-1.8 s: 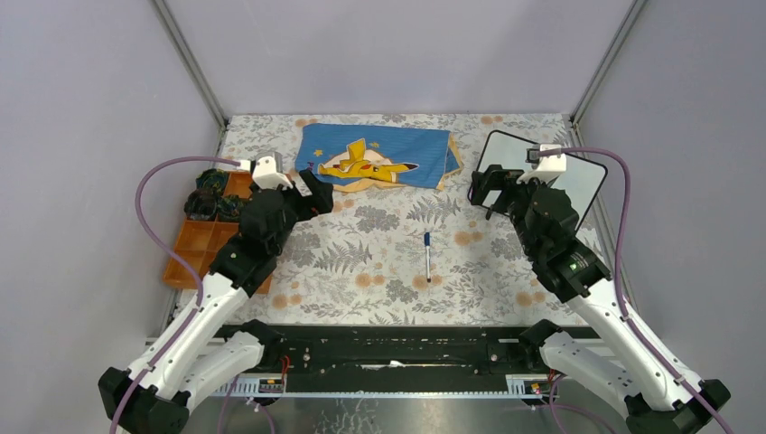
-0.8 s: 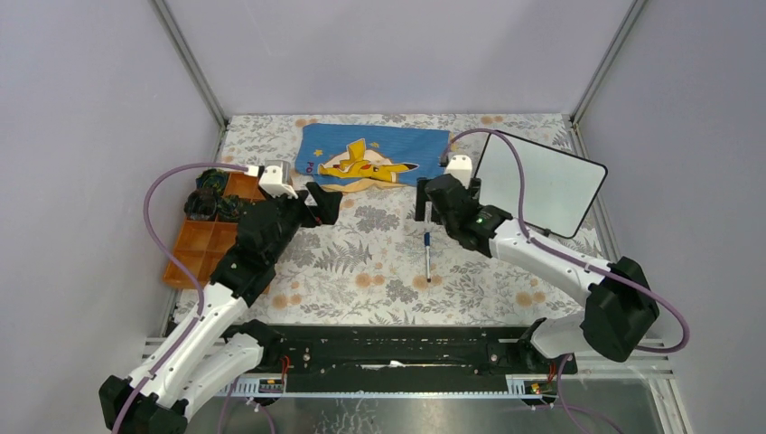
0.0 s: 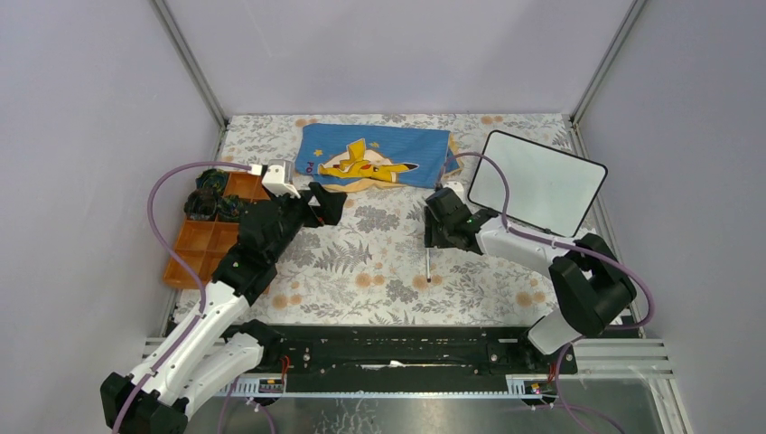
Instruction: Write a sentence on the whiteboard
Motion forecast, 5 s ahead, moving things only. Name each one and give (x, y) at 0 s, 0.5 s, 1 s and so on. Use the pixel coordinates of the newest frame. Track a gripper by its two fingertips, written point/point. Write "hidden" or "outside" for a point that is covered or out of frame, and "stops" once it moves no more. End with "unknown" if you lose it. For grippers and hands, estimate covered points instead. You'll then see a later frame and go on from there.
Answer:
black-framed whiteboard: (536, 183) (536, 183) (536, 183) (536, 183) (536, 183) (536, 184) (527, 194) (501, 203) (466, 200) (438, 198) (426, 198)
white marker pen: (427, 258) (427, 258) (427, 258) (427, 258) (427, 258) (427, 258) (427, 258) (427, 258) (419, 261) (412, 264) (409, 265)
robot's right gripper: (429, 239)/(447, 239) (477, 221)/(497, 229) (482, 211)/(501, 219) (486, 211)/(500, 217) (488, 211)/(495, 214) (489, 212)/(493, 214) (484, 224)/(488, 225) (457, 239)/(461, 240) (425, 240)/(429, 240) (403, 238)/(407, 238) (396, 242)/(400, 242)

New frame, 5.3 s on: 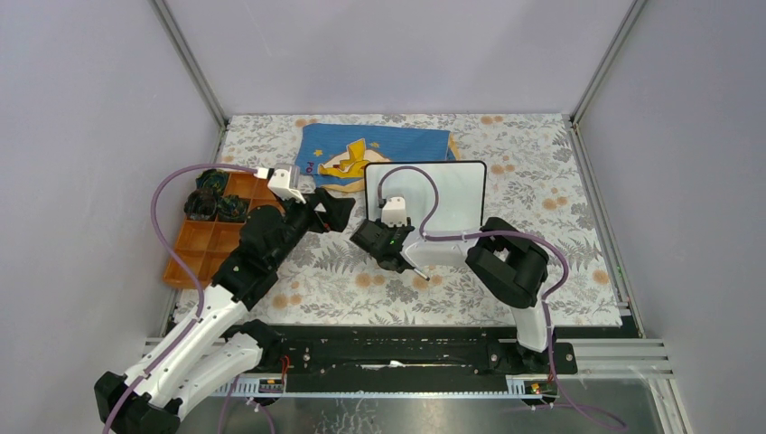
robot's left gripper: (325, 196)/(355, 200) (324, 196)/(354, 199) (317, 193)/(348, 195) (310, 199)/(340, 199) (319, 198)/(348, 201) stops
robot's right gripper: (392, 242)/(406, 242) (391, 246)/(413, 245) (408, 250)/(431, 244) (403, 275)/(422, 263) (404, 272)/(419, 263) (409, 273)/(416, 271) (407, 274)/(418, 269) (408, 271)/(415, 268) (412, 272)/(412, 272) (413, 276)/(413, 276) (412, 280)/(412, 280)

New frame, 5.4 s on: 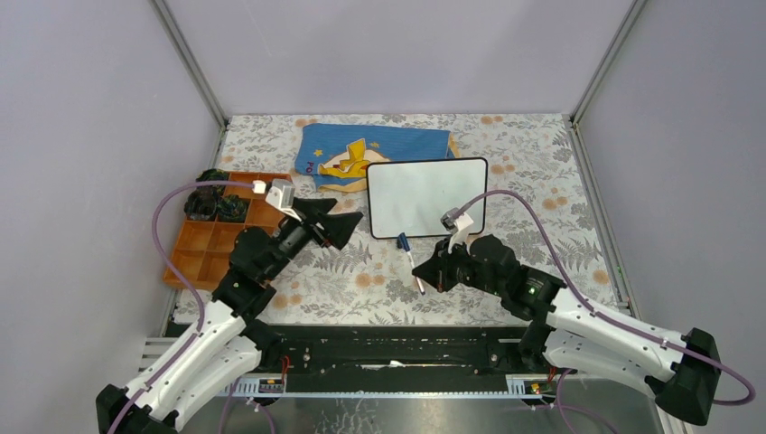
white marker pen: (413, 265) (407, 257) (402, 253) (399, 251) (395, 251) (390, 254) (388, 256) (389, 257) (405, 256) (431, 256) (449, 258)
blue marker cap: (405, 241) (399, 231) (394, 226) (393, 223) (389, 224) (380, 228) (377, 228) (377, 229) (377, 229) hidden hidden
robot's left gripper: (339, 201)/(363, 213) (375, 218)/(386, 230) (391, 224)/(397, 230) (399, 226)/(401, 228) (396, 225)/(396, 225) (387, 228)/(387, 228) (382, 227)/(383, 228) (382, 228)/(382, 228) (381, 223)/(381, 223) (366, 208)/(367, 208) (354, 259)/(356, 259)
robot's right gripper: (415, 270)/(415, 270) (406, 258)/(406, 258) (403, 257)/(403, 257) (399, 255)/(399, 255) (394, 257)/(401, 250) (378, 248)/(388, 244) (377, 245)/(378, 244) (380, 247)/(381, 246) (389, 251)/(389, 250) (403, 257)/(404, 256) (450, 247)/(453, 247)

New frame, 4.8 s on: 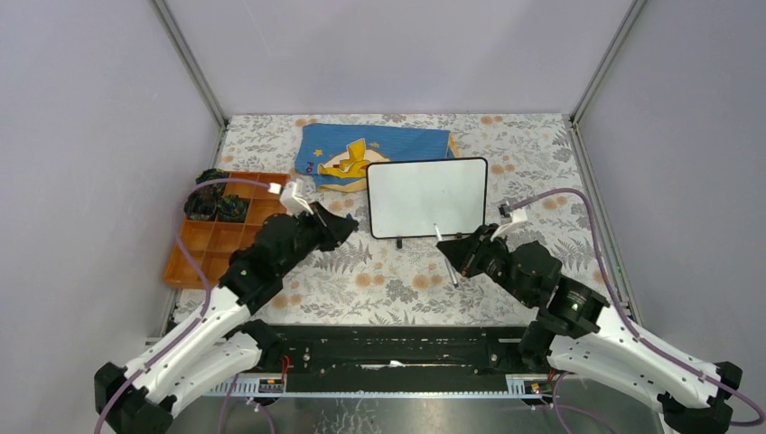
white marker pen: (445, 255) (453, 260) (458, 264) (458, 264) (456, 264) (443, 266) (419, 266) (402, 266) (400, 267) (400, 267) (394, 236)
robot's left gripper: (357, 224)/(358, 223) (351, 272)/(353, 272) (355, 274)/(357, 273) (355, 273)/(359, 272) (348, 263)/(365, 258) (356, 238)/(376, 234) (384, 231)/(388, 237) (387, 236)/(387, 245) (390, 245)/(390, 248) (391, 246)/(391, 246) (374, 216)/(374, 216)
robot's right gripper: (438, 243)/(441, 243) (451, 250)/(453, 250) (452, 252)/(454, 252) (452, 252)/(454, 252) (451, 253)/(454, 252) (440, 254)/(443, 253) (407, 254)/(408, 252) (392, 256)/(393, 254) (387, 257)/(388, 256) (387, 258)/(388, 256) (394, 247)/(399, 234)

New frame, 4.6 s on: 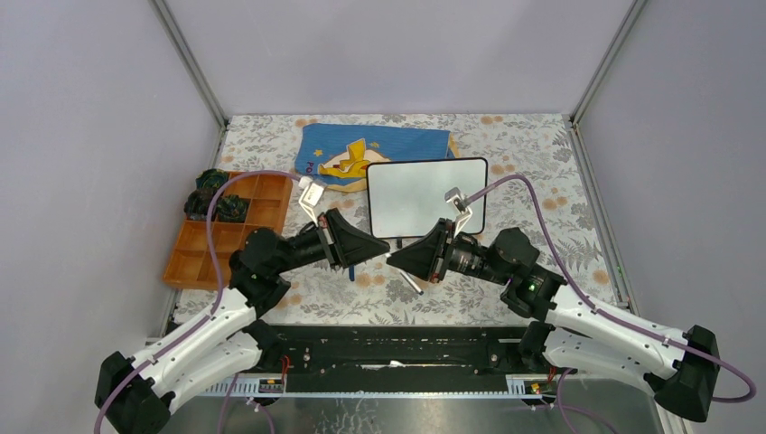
white marker pen: (400, 267) (391, 225) (387, 210) (385, 210) (385, 210) (386, 211) (387, 211) (387, 211) (389, 211) (452, 202) (471, 239)
robot's left gripper: (390, 244)/(390, 244) (368, 206)/(368, 206) (359, 196)/(359, 196) (355, 196)/(355, 196) (358, 197)/(358, 197) (359, 198)/(359, 198) (360, 199)/(360, 199) (360, 199)/(360, 199) (365, 206)/(360, 199) (334, 202)/(359, 202) (350, 221)/(381, 228)
robot's right gripper: (388, 258)/(389, 256) (394, 239)/(399, 228) (379, 214)/(385, 208) (376, 208)/(380, 205) (376, 207)/(378, 206) (377, 206)/(379, 204) (377, 205)/(379, 203) (378, 206)/(378, 205) (386, 207)/(387, 206) (455, 193)/(458, 193) (465, 224)/(468, 224)

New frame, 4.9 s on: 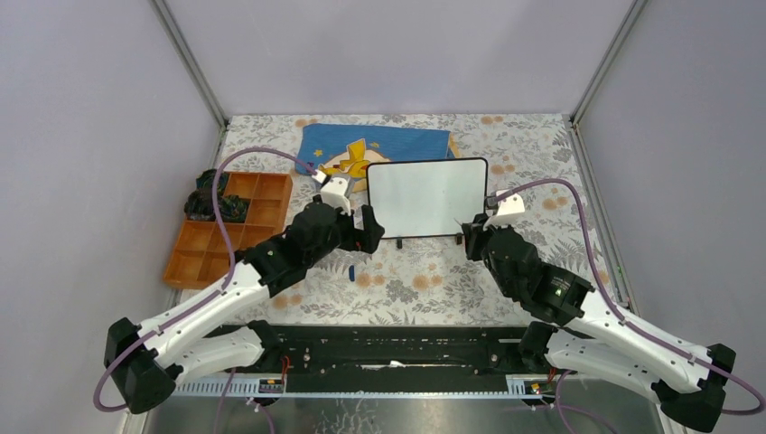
white marker pen: (472, 240) (464, 237) (465, 237) (464, 239) (456, 239) (442, 236) (430, 229) (424, 227) (425, 222) (422, 218) (415, 214)
robot's left gripper: (352, 221)/(383, 229) (335, 187)/(359, 188) (349, 182)/(361, 185) (363, 196)/(373, 200) (369, 200)/(375, 202) (373, 203)/(376, 204) stops
robot's right gripper: (465, 224)/(468, 223) (458, 226)/(460, 226) (457, 230)/(459, 229) (458, 231)/(461, 230) (449, 232)/(451, 231) (433, 227)/(436, 226) (420, 220)/(423, 219) (416, 217)/(419, 216) (420, 212)/(423, 211) (416, 208)/(418, 207) (410, 203)/(413, 202)

